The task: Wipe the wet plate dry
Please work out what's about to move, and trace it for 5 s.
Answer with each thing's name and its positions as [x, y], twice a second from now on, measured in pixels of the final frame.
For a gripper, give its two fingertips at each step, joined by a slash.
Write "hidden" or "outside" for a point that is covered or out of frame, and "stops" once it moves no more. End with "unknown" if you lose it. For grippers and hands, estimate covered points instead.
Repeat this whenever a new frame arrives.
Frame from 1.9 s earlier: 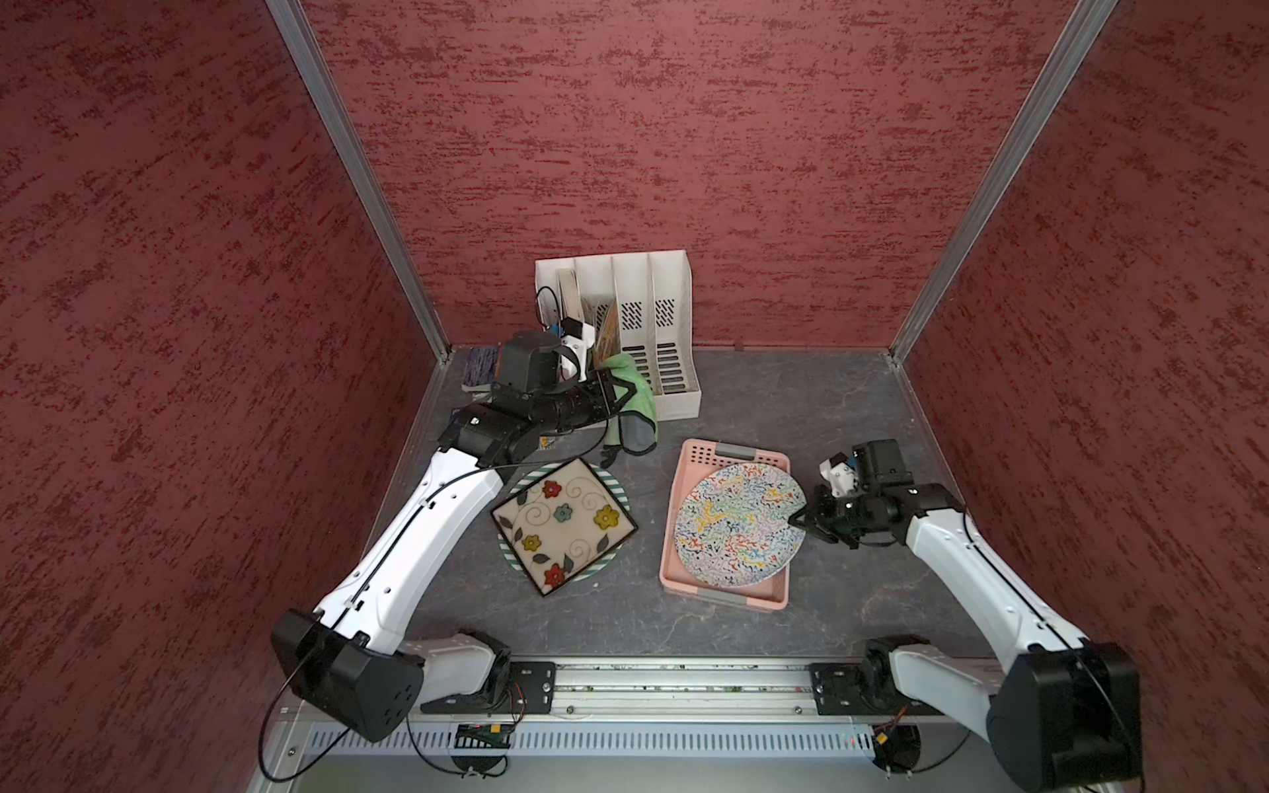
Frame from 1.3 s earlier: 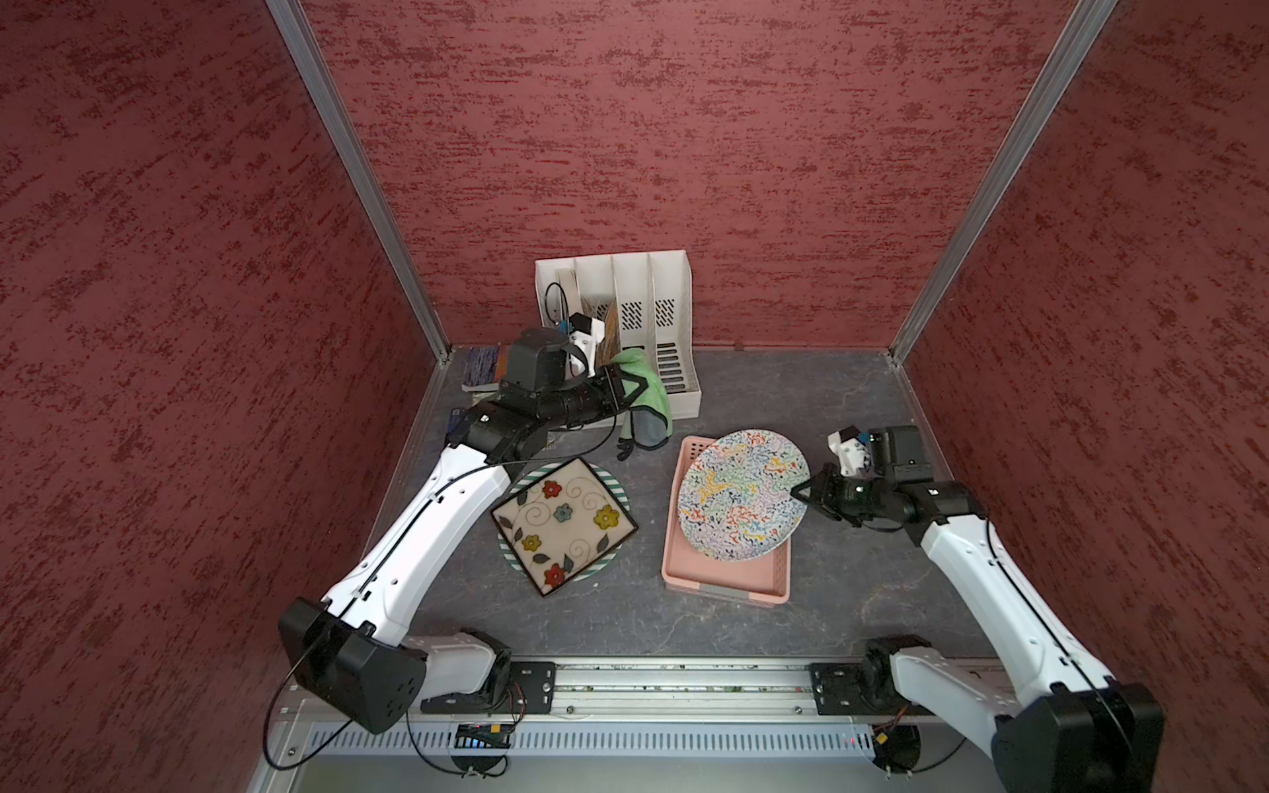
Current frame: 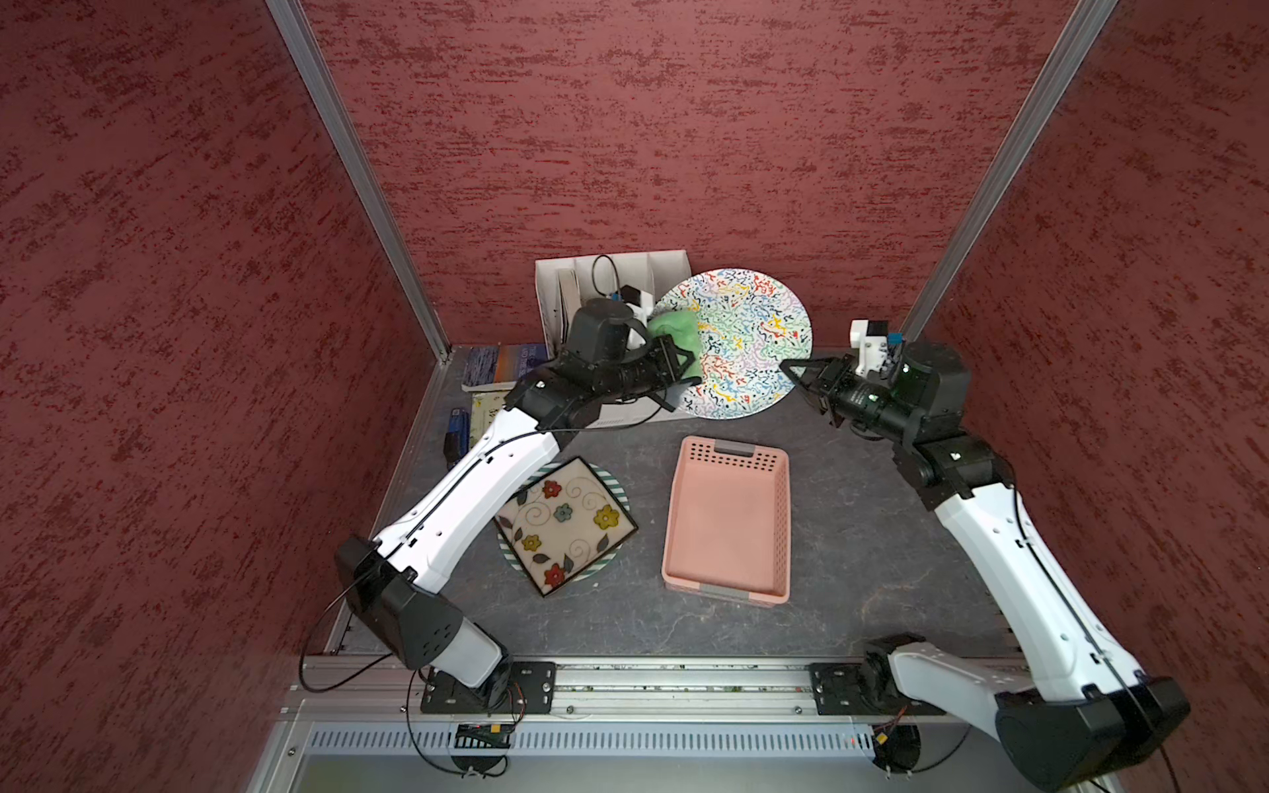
round plate with colourful squiggles: [730, 343] [690, 371] [680, 364] [718, 301] [719, 287] [712, 261] [754, 204] [738, 192] [790, 120] [739, 188] [790, 150]
green and grey cloth: [674, 351] [744, 331] [659, 340] [691, 336] [687, 325] [677, 315] [682, 297] hidden [765, 254] [689, 178] [754, 250]
robot's left gripper: [690, 359]/[692, 358] [757, 344]/[758, 344] [681, 341]/[682, 341] [690, 345]/[691, 344] [719, 330]/[720, 330] [710, 311]/[711, 311] [671, 263]/[671, 262] [719, 191]/[718, 191] [782, 215]/[781, 214] [695, 135]/[694, 135] [773, 217]/[773, 217]
robot's right gripper: [780, 364]/[781, 366] [745, 365]/[746, 367] [721, 392]/[723, 393] [754, 336]/[755, 338] [766, 300]/[767, 302] [737, 291]/[738, 293] [835, 248]/[833, 250] [802, 275]/[799, 277] [852, 171]/[849, 172] [793, 276]/[790, 278] [840, 196]/[837, 197]

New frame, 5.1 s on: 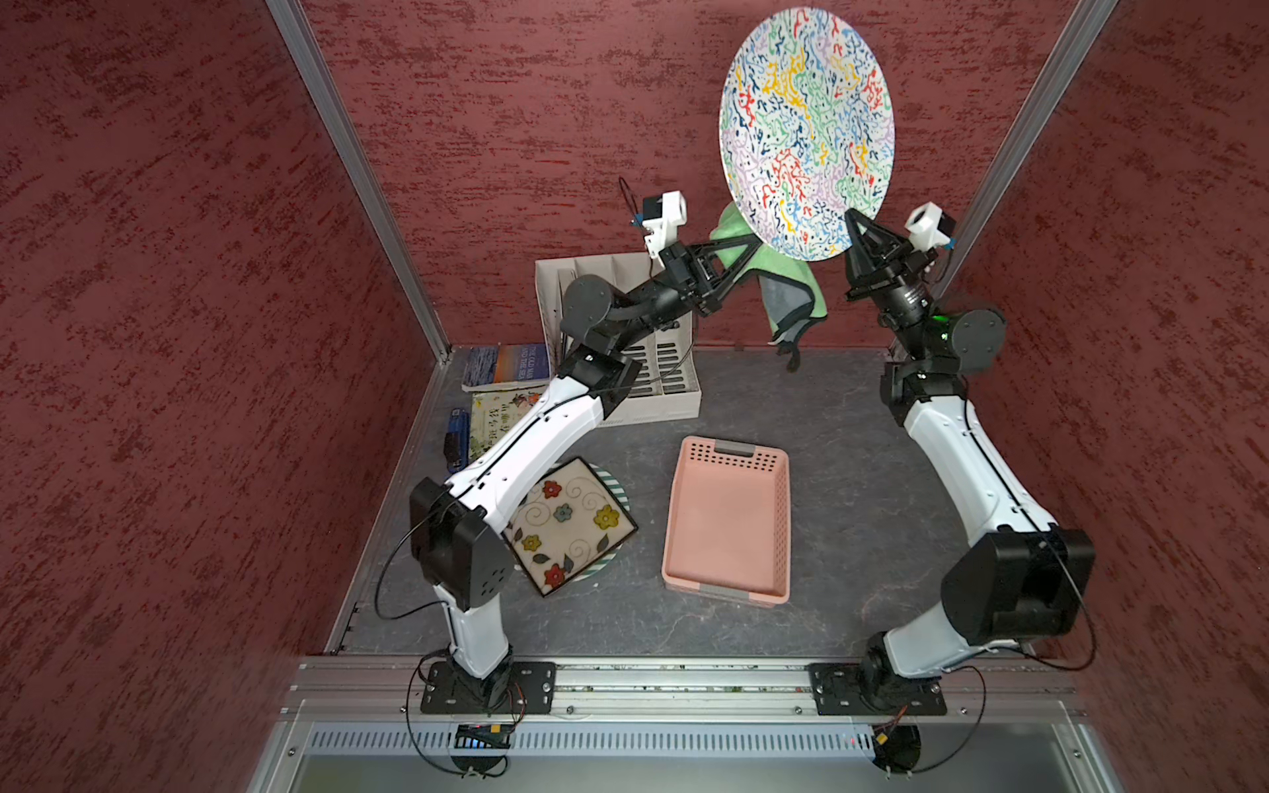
round plate with colourful squiggles: [807, 135] [748, 227] [702, 266] [674, 331] [682, 331] [662, 311] [712, 218] [732, 137] [725, 106] [688, 157] [744, 229]
green and grey cloth: [775, 274] [736, 293] [728, 315] [631, 298] [675, 307] [681, 285] [658, 216] [694, 191] [752, 204] hidden [627, 270]
robot's left gripper: [757, 240]/[757, 239] [747, 265]/[748, 265] [767, 292]/[768, 292] [654, 269]/[656, 269] [702, 307]/[703, 306] [719, 285]/[720, 284] [654, 183]/[654, 182] [735, 156]/[734, 155] [684, 149]/[683, 148] [738, 176]/[737, 176] [634, 228]/[634, 228]
robot's right gripper: [855, 210]/[853, 212] [805, 280]/[805, 282] [763, 288]/[763, 290] [741, 334]/[742, 335] [763, 323]/[765, 324] [745, 287]/[746, 288] [807, 252]/[806, 254] [781, 185]/[778, 187] [784, 233]/[782, 234] [786, 158]/[783, 159] [785, 282]/[784, 284]

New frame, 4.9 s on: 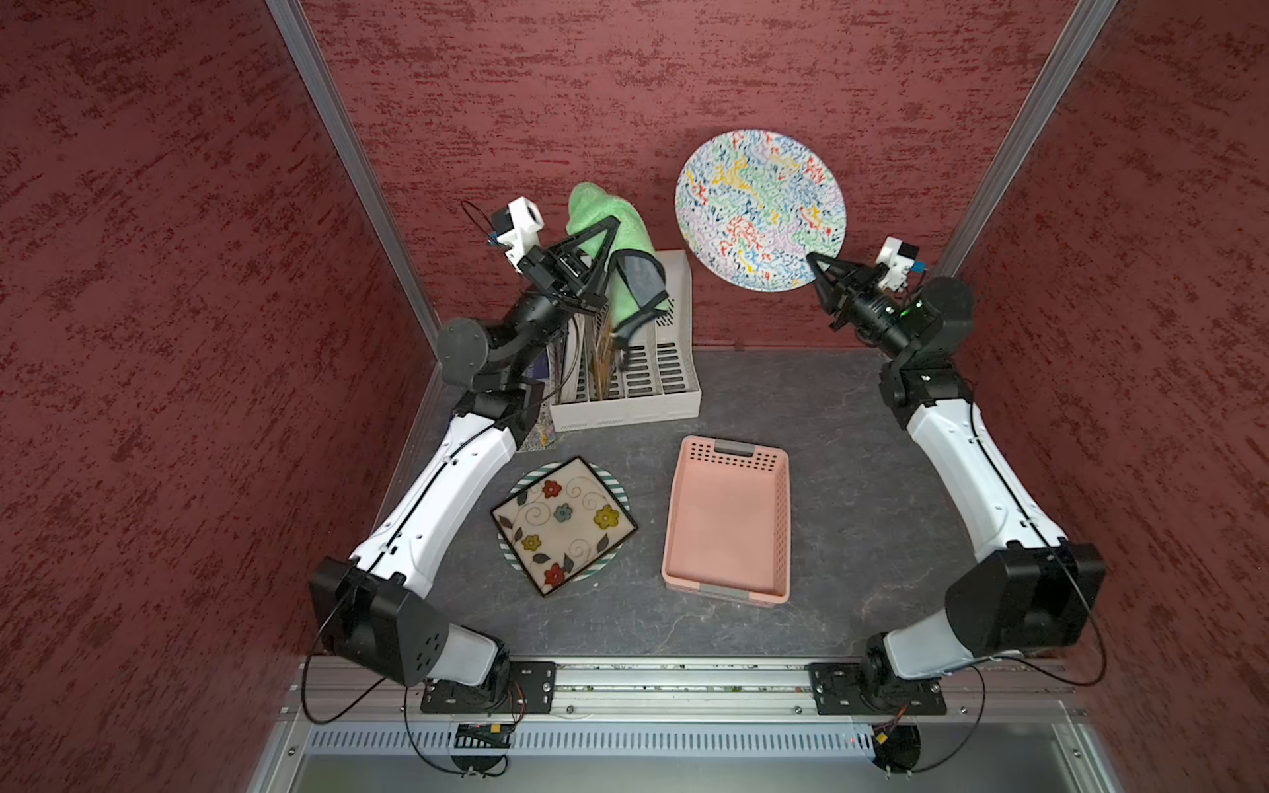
round plate with colourful squiggles: [759, 210] [682, 303] [660, 335] [641, 384] [554, 513] [548, 522] [554, 525] stops
green and grey cloth: [619, 258] [662, 319] [674, 327] [558, 340] [540, 352] [547, 357] [568, 367] [606, 391] [634, 428] [620, 440] [611, 444]
robot's left gripper: [623, 226]/[622, 225] [675, 304]/[676, 304] [699, 317]/[700, 317] [567, 321]/[569, 321] [545, 328]/[546, 328] [548, 338]/[550, 338] [554, 342]/[556, 342] [631, 378]/[633, 377] [608, 419]/[649, 407] [594, 384]/[640, 383] [510, 428]/[561, 422]
robot's right gripper: [810, 255]/[809, 257] [734, 325]/[735, 327] [719, 340]/[720, 342] [691, 389]/[692, 390] [597, 483]/[599, 483] [596, 486]/[599, 485] [608, 478]/[625, 474] [764, 394]/[803, 404] [793, 419]/[839, 434] [836, 445]/[889, 467] [832, 474]/[885, 487]

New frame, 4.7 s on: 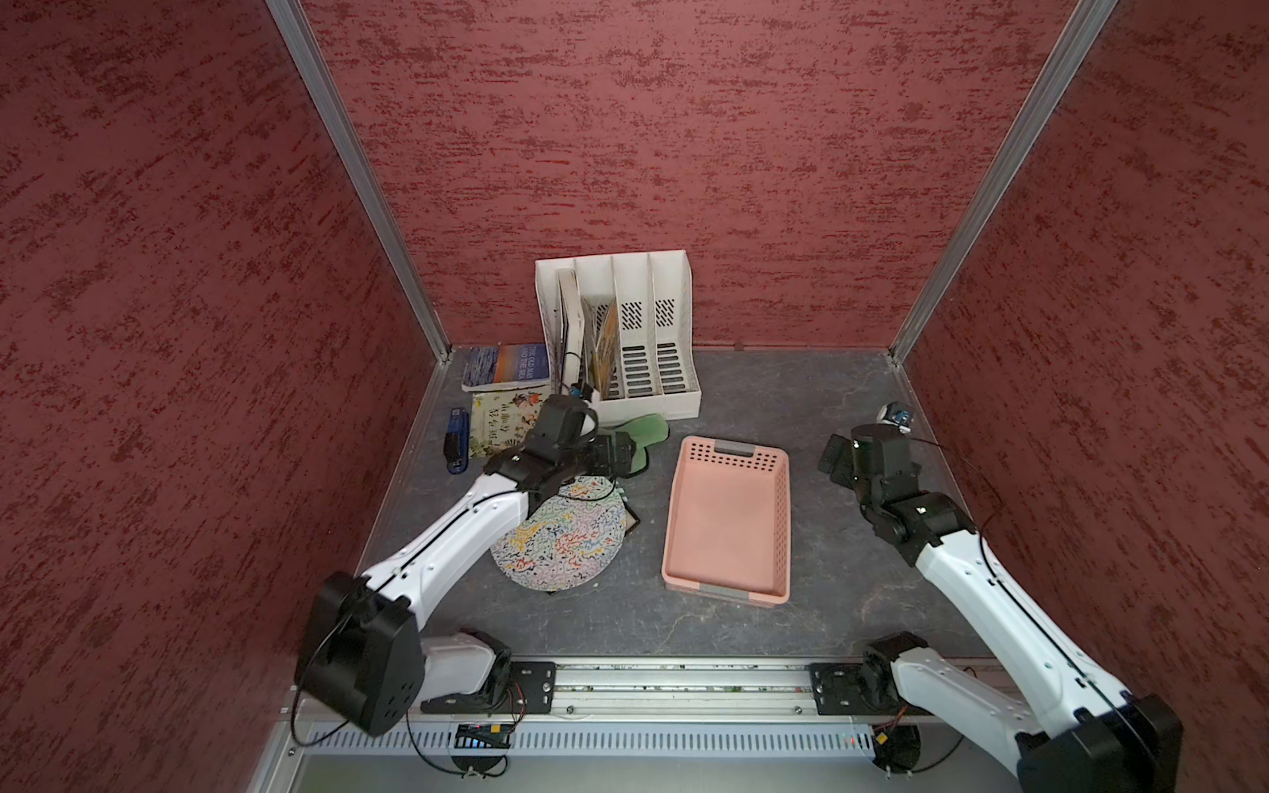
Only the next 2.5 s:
robot's left gripper: [587, 446]/[633, 445] [499, 454]/[548, 445] [512, 435]/[558, 434] [513, 431]/[558, 434] [500, 446]/[546, 445] unknown
robot's right gripper: [835, 444]/[888, 464] [822, 464]/[871, 473] [816, 445]/[863, 451] stops

